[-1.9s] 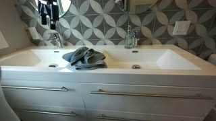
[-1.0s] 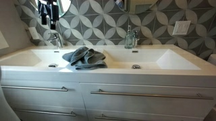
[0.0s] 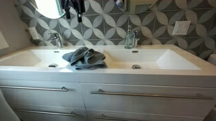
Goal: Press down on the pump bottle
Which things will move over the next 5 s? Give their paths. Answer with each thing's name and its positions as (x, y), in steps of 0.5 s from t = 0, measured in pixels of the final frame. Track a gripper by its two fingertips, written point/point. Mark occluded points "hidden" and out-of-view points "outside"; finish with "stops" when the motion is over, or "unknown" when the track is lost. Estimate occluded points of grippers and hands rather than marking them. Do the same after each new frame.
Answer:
gripper: (80, 22)/(69, 19) (104, 15)/(92, 15) (115, 15)/(104, 15) (115, 15)/(103, 15) (123, 16)/(112, 16) (128, 18)/(123, 18) (129, 21)/(129, 21) (130, 23)/(129, 23) stops

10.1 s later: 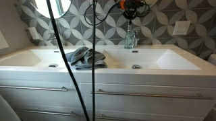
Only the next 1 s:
gripper: (131, 24)/(131, 24) (129, 21)/(128, 21) (122, 16)/(118, 16)

